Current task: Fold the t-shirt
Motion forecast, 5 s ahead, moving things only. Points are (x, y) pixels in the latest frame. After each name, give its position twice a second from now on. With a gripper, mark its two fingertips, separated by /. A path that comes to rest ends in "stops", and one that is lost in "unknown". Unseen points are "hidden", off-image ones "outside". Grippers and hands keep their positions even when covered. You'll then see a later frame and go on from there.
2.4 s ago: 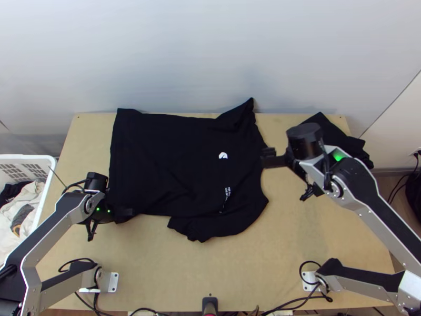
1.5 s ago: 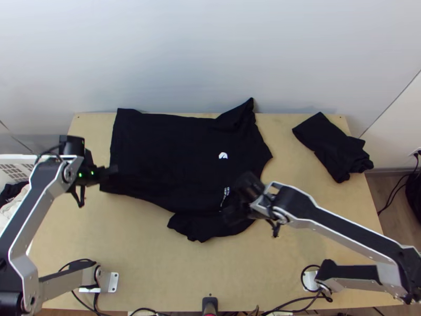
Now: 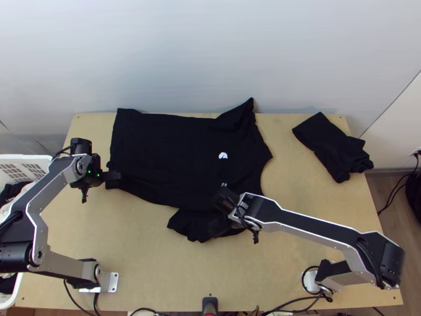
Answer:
black printed t-shirt: (191, 167) (191, 167) (192, 167) (194, 173) (195, 179) (197, 187) (199, 196) (199, 200) stops
robot's left gripper: (97, 184)/(116, 182) (109, 182)/(110, 182) (105, 172)/(105, 172) (99, 165)/(99, 165) (100, 191)/(100, 191) (107, 224)/(107, 224) (103, 213)/(114, 213) (91, 174)/(111, 167) (102, 174)/(121, 168) (106, 175)/(124, 168) (115, 172)/(116, 171)
robot's right gripper: (213, 226)/(233, 214) (214, 227)/(234, 215) (214, 234)/(232, 222) (229, 213)/(230, 212) (256, 212)/(256, 212) (259, 244)/(259, 244) (254, 257)/(269, 244) (246, 192)/(268, 188) (247, 166)/(270, 167) (248, 168)/(270, 170) (249, 170)/(272, 172)

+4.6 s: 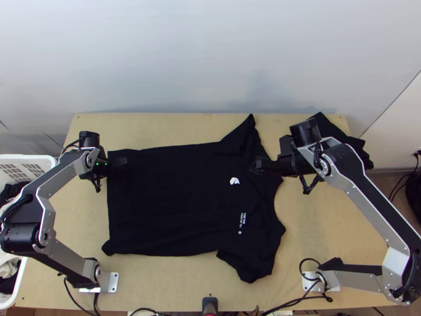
black printed t-shirt: (199, 200) (199, 200) (199, 199) (199, 199) (199, 199) (198, 198) (198, 198) (198, 197) (198, 197) (193, 189) (189, 178)
robot's left gripper: (107, 175)/(123, 169) (116, 171)/(116, 171) (111, 164)/(111, 164) (107, 168)/(118, 164) (113, 167)/(117, 166) (113, 158)/(113, 158) (110, 148)/(110, 148) (109, 148)/(109, 148) (108, 149)/(108, 149) (101, 132)/(101, 132) (93, 112)/(93, 112)
robot's right gripper: (248, 169)/(271, 170) (249, 170)/(271, 172) (239, 160)/(261, 162) (235, 156)/(256, 159) (235, 158)/(256, 161) (234, 155)/(254, 158) (226, 145)/(246, 148) (224, 143)/(240, 145) (233, 140)/(234, 140) (246, 113)/(246, 113) (248, 90)/(248, 90)

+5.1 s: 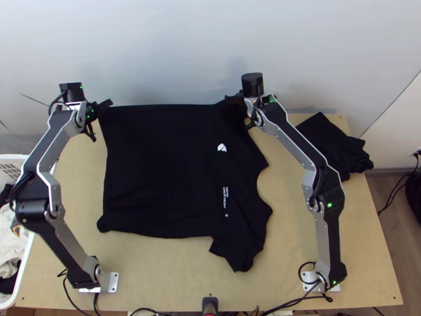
black printed t-shirt: (188, 176) (187, 169) (187, 173) (189, 180) (190, 185) (190, 186) stops
robot's left gripper: (94, 109)/(94, 109) (99, 104)/(99, 104) (104, 117)/(104, 117) (98, 126)/(98, 126) (103, 148)/(103, 148) (105, 166)/(105, 166) (104, 174)/(104, 174) (105, 179)/(105, 179) (97, 189)/(113, 186) (97, 214)/(113, 213) (92, 216)/(109, 215)
robot's right gripper: (248, 89)/(248, 89) (252, 90)/(252, 90) (255, 98)/(255, 98) (249, 123)/(249, 123) (245, 152)/(245, 152) (245, 166)/(245, 166) (246, 176)/(246, 176) (242, 183)/(249, 181) (238, 182)/(261, 174) (250, 173)/(275, 168) (253, 182)/(278, 176)

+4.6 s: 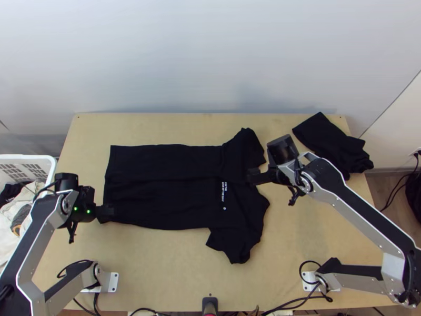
black printed t-shirt: (191, 189) (191, 189) (191, 188) (191, 188) (191, 188) (191, 188) (191, 184) (190, 177) (189, 171) (189, 166) (188, 162)
robot's left gripper: (96, 216)/(113, 215) (92, 217)/(108, 216) (104, 216)/(106, 216) (103, 208)/(103, 208) (102, 203)/(102, 203) (103, 202)/(103, 202) (101, 199)/(101, 199) (101, 188)/(101, 188) (94, 159)/(94, 159) (104, 139)/(104, 139) (106, 140)/(106, 140)
robot's right gripper: (250, 174)/(276, 169) (253, 182)/(278, 176) (252, 186)/(276, 179) (242, 232)/(262, 219) (237, 267)/(255, 251) (233, 269)/(241, 261) (237, 237)/(237, 237) (245, 184)/(245, 184) (251, 149)/(251, 149) (248, 132)/(248, 132) (246, 129)/(246, 129)

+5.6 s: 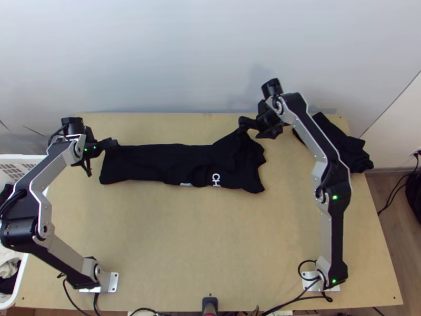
black printed t-shirt: (188, 164) (188, 164) (188, 164) (189, 163) (187, 158) (193, 157) (204, 157) (217, 157) (226, 159) (230, 162) (230, 162)
robot's left gripper: (97, 151)/(112, 146) (101, 162)/(119, 158) (109, 167)/(124, 164) (122, 167)/(122, 167) (118, 143)/(118, 143) (137, 131)/(138, 131) (158, 129)/(159, 129) (192, 125)/(193, 125) (230, 135)/(230, 135) (250, 148)/(251, 149) (238, 131)/(260, 139)
robot's right gripper: (238, 132)/(257, 136) (224, 131)/(246, 134) (217, 137)/(239, 139) (210, 146)/(232, 146) (192, 169)/(213, 166) (196, 178)/(215, 175) (213, 153)/(234, 152) (242, 139)/(265, 142) (258, 144)/(281, 149) (262, 145)/(285, 151) (263, 144)/(285, 152)

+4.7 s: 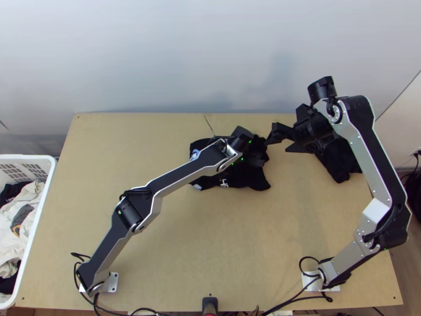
black printed t-shirt: (230, 162) (230, 162) (230, 162) (230, 162) (230, 162) (230, 162) (230, 161) (232, 154) (260, 140) (324, 117) (372, 121)
robot's left gripper: (244, 148)/(260, 154) (214, 125)/(237, 133) (157, 134)/(181, 135) (132, 145)/(155, 144) (121, 156)/(144, 153) (120, 159)/(143, 157) (118, 161)/(142, 158) (117, 161)/(140, 158) (115, 158)/(139, 155) (109, 161)/(133, 157) (106, 165)/(130, 161)
robot's right gripper: (264, 143)/(286, 150) (255, 140)/(276, 147) (231, 148)/(254, 145) (219, 165)/(241, 157) (222, 183)/(241, 168) (222, 190)/(237, 172) (224, 181)/(239, 165) (231, 166)/(233, 165) (250, 131)/(252, 130) (334, 106)/(337, 107) (384, 107)/(386, 108)

